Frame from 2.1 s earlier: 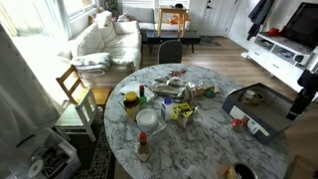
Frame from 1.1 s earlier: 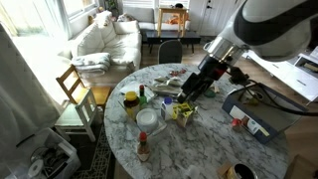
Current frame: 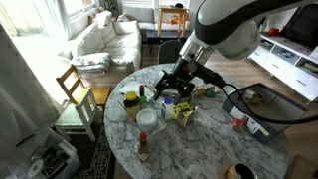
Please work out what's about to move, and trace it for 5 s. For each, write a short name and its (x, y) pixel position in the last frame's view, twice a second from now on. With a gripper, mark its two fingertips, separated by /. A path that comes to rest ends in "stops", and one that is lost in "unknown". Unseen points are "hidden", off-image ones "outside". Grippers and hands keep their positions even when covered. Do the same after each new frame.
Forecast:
gripper: (175, 104)/(156, 100) (170, 105)/(151, 100) (170, 105)/(151, 100) (171, 111)/(150, 104) (166, 115)/(147, 107) (161, 116)/(143, 108) (160, 119)/(143, 112) (160, 122)/(143, 115) (160, 123)/(143, 116) (159, 123)/(144, 117) (159, 120)/(144, 114)

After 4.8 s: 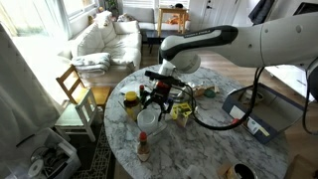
translucent plastic tub: (149, 125) (151, 117) (152, 109) (157, 106) (176, 106) (194, 109) (195, 116) (196, 122) (198, 128) (200, 137) (206, 147)
gripper: (159, 122)/(144, 116) (159, 116)/(143, 109) (163, 106)/(145, 99) (168, 100)/(149, 93) (185, 101)/(164, 95) (208, 106)/(186, 102) (221, 115)/(201, 113) (206, 121)/(189, 117) (208, 128)/(191, 125) (211, 130)/(190, 128) (217, 131)/(194, 129)

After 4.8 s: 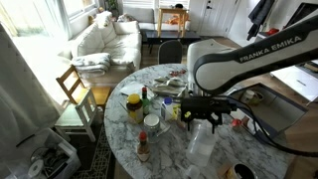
translucent plastic tub: (201, 144) (214, 151) (218, 154) (218, 154) (218, 154) (217, 155) (215, 156) (215, 154) (217, 145) (217, 133) (217, 120)
gripper: (212, 131)/(190, 129) (223, 127)/(199, 124) (223, 127)/(200, 124) (236, 130)/(214, 124) (248, 138)/(226, 131) (247, 145)/(224, 137) (233, 149)/(222, 144) (226, 142)/(225, 142) (238, 132)/(237, 131) (244, 114)/(243, 114) (232, 110)/(231, 110)

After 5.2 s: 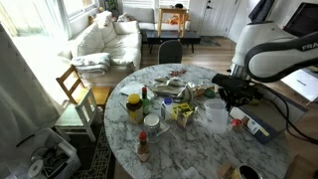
gripper: (229, 110)/(228, 109) (224, 109)/(222, 108) (232, 108)/(219, 100) (222, 96)/(202, 85) (201, 100)/(181, 89) (200, 97)/(181, 87) (184, 103)/(166, 92) (169, 110)/(152, 101) (162, 117)/(146, 108) (162, 122)/(146, 114) (163, 124)/(147, 117)

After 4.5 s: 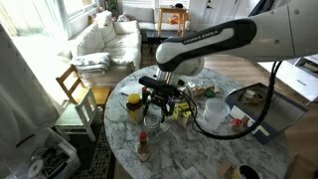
shiny cup with striped label: (153, 128) (153, 128) (151, 126) (148, 117) (150, 108) (163, 104) (186, 118) (206, 131) (208, 134) (202, 134) (192, 143)
gripper: (162, 122)/(146, 114) (163, 124)/(147, 117) (160, 122)/(147, 116) (157, 114)/(144, 107) (159, 102)/(146, 94) (172, 97)/(159, 89) (194, 110)/(182, 103) (211, 126)/(197, 118) (216, 130)/(202, 123) (207, 133)/(193, 126) (208, 135)/(191, 126)

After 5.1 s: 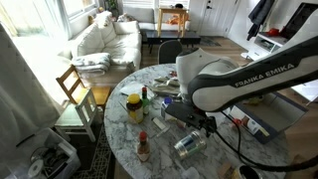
shiny cup with striped label: (190, 145) (194, 152) (193, 152) (193, 151) (193, 151) (189, 152) (188, 146) (200, 143) (220, 139) (246, 119) (243, 113)
gripper: (208, 135)/(191, 126) (212, 135)/(194, 126) (228, 146)/(209, 137) (229, 155)/(212, 144) (220, 156)/(207, 144) (205, 154)/(199, 146) (202, 148)/(201, 147) (206, 144)/(205, 143) (236, 134)/(235, 133) (268, 112)/(267, 111) (259, 103)/(258, 102)

